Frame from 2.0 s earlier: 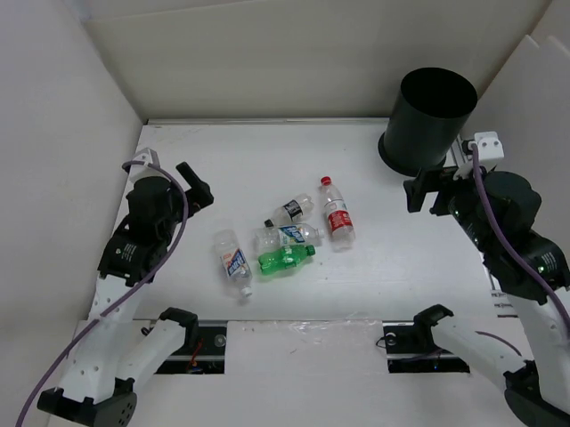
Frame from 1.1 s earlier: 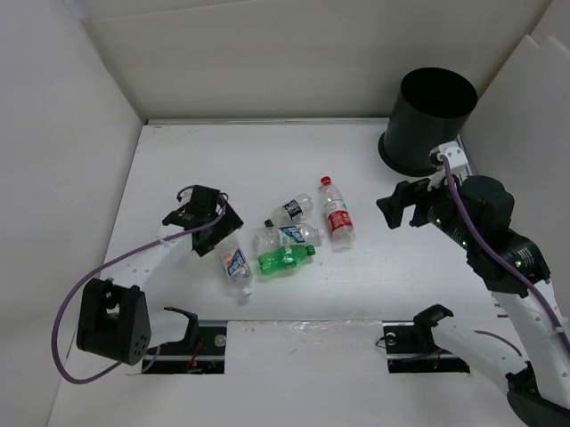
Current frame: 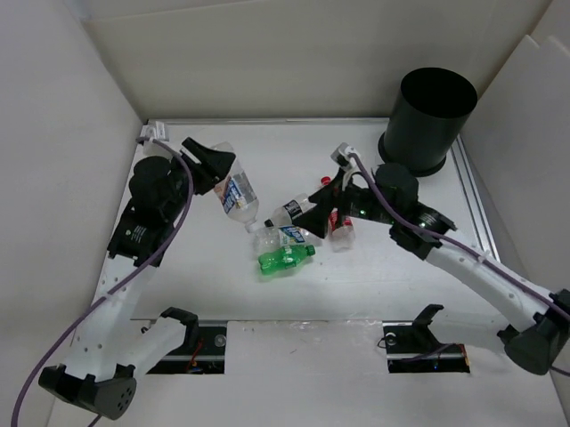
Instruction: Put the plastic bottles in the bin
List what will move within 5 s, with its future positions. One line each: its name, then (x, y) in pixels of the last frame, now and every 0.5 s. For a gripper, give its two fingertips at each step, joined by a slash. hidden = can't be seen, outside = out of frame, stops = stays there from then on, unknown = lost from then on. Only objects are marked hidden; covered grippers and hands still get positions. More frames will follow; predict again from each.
clear bottle with blue and orange label: (234, 185) (253, 174) (252, 169) (323, 131) (425, 83) (419, 109) hidden hidden hidden hidden hidden
small clear bottle with black label: (291, 211) (291, 211) (291, 211) (291, 211) (291, 211) (291, 211) (291, 211) (291, 211) (289, 208) (284, 196) (279, 161)
robot's left gripper: (221, 163)/(233, 155) (249, 146)/(261, 142) (239, 140)/(263, 135) (194, 135)/(222, 121) (201, 165)/(232, 154) (225, 173)/(256, 168) (257, 183)/(282, 187) (283, 173)/(309, 187) (282, 193)/(307, 207) (277, 195)/(293, 201) (270, 169)/(284, 171)
robot's right gripper: (295, 219)/(310, 198) (251, 179)/(264, 163) (231, 180)/(238, 172) (337, 69)/(350, 69) (440, 54)/(466, 66) (430, 65)/(460, 77) (383, 117)/(413, 120) (371, 146)/(400, 143) (370, 149)/(400, 145) (358, 157)/(387, 151) (330, 169)/(354, 156)

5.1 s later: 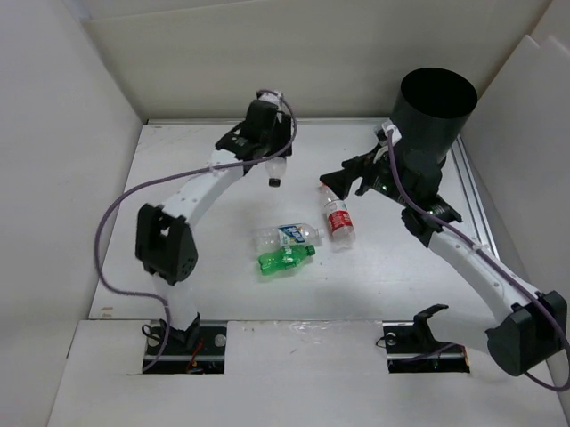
small clear bottle with black label: (278, 153) (293, 123) (293, 135) (288, 119) (377, 54) hidden hidden hidden hidden hidden hidden
robot's left gripper: (274, 145)/(289, 146) (300, 103)/(312, 106) (301, 117)/(312, 120) (287, 113)/(311, 117) (227, 128)/(260, 114) (230, 178)/(262, 164) (250, 194)/(282, 190) (282, 222)/(315, 227) (292, 231)/(327, 231) (289, 242)/(322, 251) (284, 251)/(315, 260)
robot's right gripper: (320, 176)/(340, 163) (289, 167)/(294, 150) (277, 156)/(276, 138) (272, 142)/(273, 130) (387, 55)/(405, 57) (424, 77)/(451, 86) (427, 64)/(459, 73) (398, 127)/(431, 129) (399, 135)/(432, 133) (398, 146)/(431, 142) (396, 153)/(428, 147)

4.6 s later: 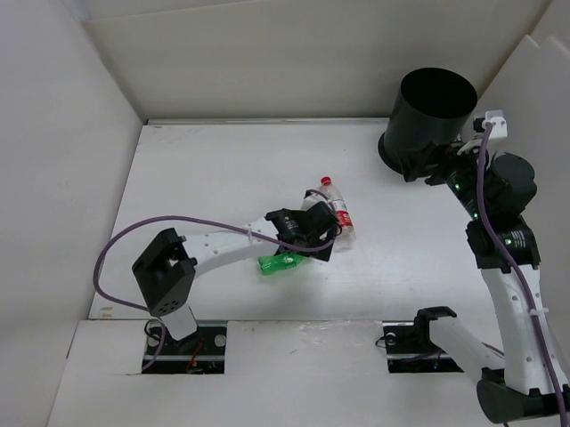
green bottle: (285, 259) (290, 268) (303, 272) (319, 223) (331, 156) (336, 142) (377, 101) (412, 80) (420, 96) hidden hidden
robot's left gripper: (290, 243)/(322, 252) (284, 252)/(314, 261) (293, 265)/(311, 270) (325, 197)/(347, 197) (328, 121)/(352, 119) (336, 125)/(359, 124) (313, 112)/(352, 106) (269, 146)/(307, 136) (274, 195)/(309, 187) (267, 233)/(291, 209) (258, 239)/(268, 208)
robot's right gripper: (398, 148)/(431, 144) (395, 154)/(427, 148) (390, 159)/(422, 151) (385, 164)/(411, 153) (345, 185)/(355, 159) (313, 171)/(318, 150) (325, 128)/(331, 116) (433, 73)/(453, 77) (432, 78)/(463, 86) (415, 76)/(449, 83) (361, 107)/(389, 107)

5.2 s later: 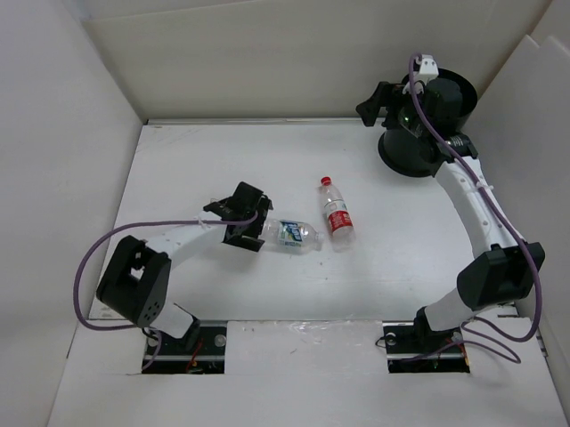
clear bottle with blue and green label: (288, 234) (289, 231) (286, 161) (286, 167) (294, 156) (398, 60) (437, 75) hidden hidden hidden hidden
clear bottle with red label and cap: (337, 214) (337, 214) (337, 214) (337, 214) (337, 214) (337, 214) (337, 214) (337, 214) (337, 214) (336, 211) (331, 187)
robot's left gripper: (262, 240)/(271, 210) (273, 233)/(276, 218) (269, 150)/(282, 138) (273, 156)/(288, 148) (263, 156)/(289, 140) (242, 151)/(271, 137) (265, 173)/(295, 165) (303, 165)/(332, 160) (318, 191)/(346, 184) (329, 201)/(336, 198) (325, 176)/(333, 173)
robot's right gripper: (357, 107)/(385, 106) (341, 121)/(366, 115) (294, 188)/(309, 163) (272, 178)/(292, 156) (268, 174)/(286, 158) (381, 56)/(409, 57) (430, 67)/(456, 75) (438, 59)/(470, 69) (426, 101)/(461, 109) (413, 123)/(446, 128) (355, 159)/(376, 150)

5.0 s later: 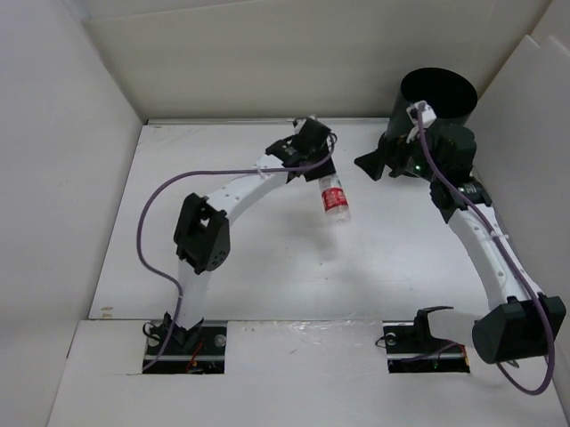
clear bottle with red label and cap: (331, 188) (329, 153) (322, 137) (428, 63) (457, 64) (425, 101) (434, 100) stops
robot's left gripper: (325, 175)/(333, 173) (324, 137)/(333, 134) (297, 136)/(329, 125) (244, 151)/(277, 139) (232, 182)/(266, 176) (215, 176)/(252, 167) (189, 157)/(229, 144) (156, 194)/(195, 183) (165, 207)/(202, 197) (170, 208)/(206, 198) unknown
robot's right gripper: (355, 160)/(376, 150) (316, 172)/(330, 161) (313, 153)/(320, 148) (411, 62)/(423, 65) (442, 62)/(471, 74) (441, 65)/(474, 76) (437, 123)/(478, 128) (428, 177)/(468, 173) (424, 189)/(465, 183) (419, 187)/(459, 181) unknown

